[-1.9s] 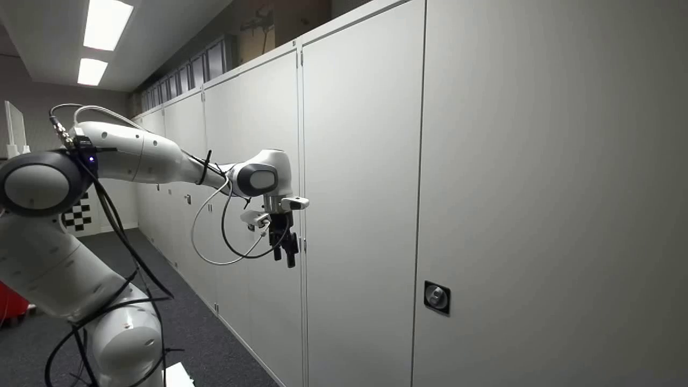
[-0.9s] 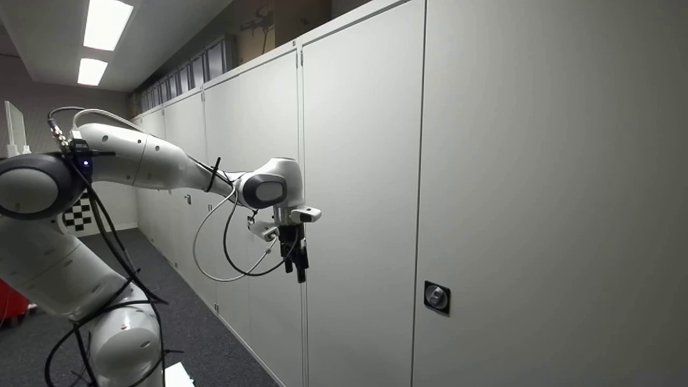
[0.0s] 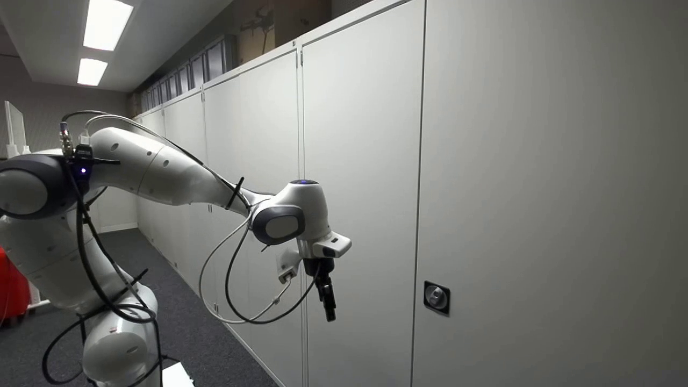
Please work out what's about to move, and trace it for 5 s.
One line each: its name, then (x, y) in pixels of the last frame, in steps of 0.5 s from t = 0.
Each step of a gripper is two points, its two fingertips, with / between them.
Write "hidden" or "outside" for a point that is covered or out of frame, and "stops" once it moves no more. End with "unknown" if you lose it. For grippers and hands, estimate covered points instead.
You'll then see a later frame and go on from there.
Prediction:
gripper: (333, 319)/(325, 301) (344, 337)/(337, 313) (352, 342)/(342, 316) (360, 342)/(347, 314) (375, 340)/(358, 313) (384, 347)/(363, 322) (400, 346)/(375, 323) (403, 344)/(378, 321) (403, 343)/(377, 321) (406, 340)/(380, 318) (409, 332)/(386, 309)

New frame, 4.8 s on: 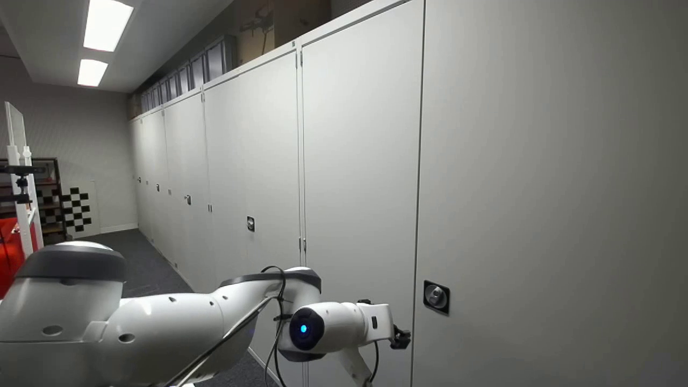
gripper: (408, 334)/(383, 312) (418, 333)/(394, 308) (435, 334)/(412, 305) (436, 333)/(413, 304) (435, 326)/(412, 298) (432, 323)/(410, 295) (429, 323)/(408, 296) (433, 320)/(412, 294) (436, 316)/(414, 292) (445, 320)/(423, 295) (443, 314)/(421, 291)

